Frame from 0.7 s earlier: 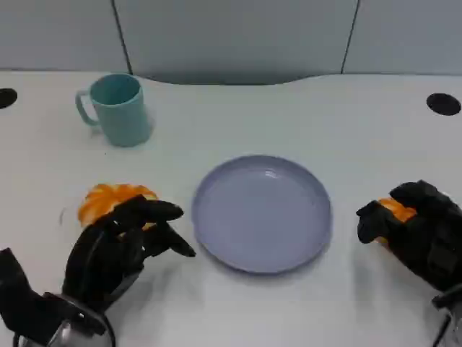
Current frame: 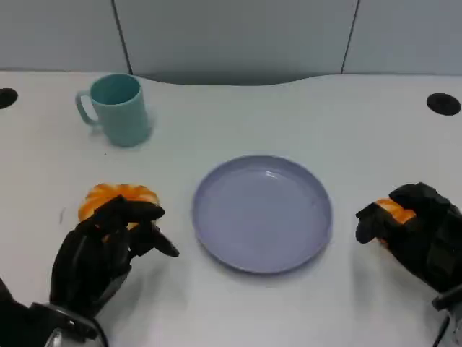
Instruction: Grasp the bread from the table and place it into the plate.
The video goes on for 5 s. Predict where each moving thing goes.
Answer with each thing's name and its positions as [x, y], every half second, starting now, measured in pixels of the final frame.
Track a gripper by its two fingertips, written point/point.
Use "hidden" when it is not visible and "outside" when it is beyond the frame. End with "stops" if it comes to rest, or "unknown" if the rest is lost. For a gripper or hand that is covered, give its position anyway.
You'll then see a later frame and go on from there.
orange striped round bread: [118, 214] [118, 214] [118, 214] [118, 213] [126, 209] [178, 205] [230, 201] [260, 204] [258, 219] [257, 228] [257, 228]
left gripper: [120, 230]/[164, 212] [131, 205]/[154, 157] [133, 194]/[140, 124] [109, 227]/[117, 174] [122, 229]/[130, 188] [172, 230]/[183, 184] [223, 232]/[235, 179] [224, 222]/[247, 167] [153, 194]/[198, 142] [90, 197]/[156, 155] [65, 229]/[137, 208]
right gripper: [414, 222]/[389, 194] [413, 222]/[388, 194] [411, 222]/[387, 195] [410, 220]/[385, 197] [407, 219]/[381, 200] [404, 217]/[371, 198] [401, 215]/[361, 197] [398, 213]/[354, 196] [397, 212]/[351, 196] [400, 214]/[357, 198] [407, 219]/[371, 201]

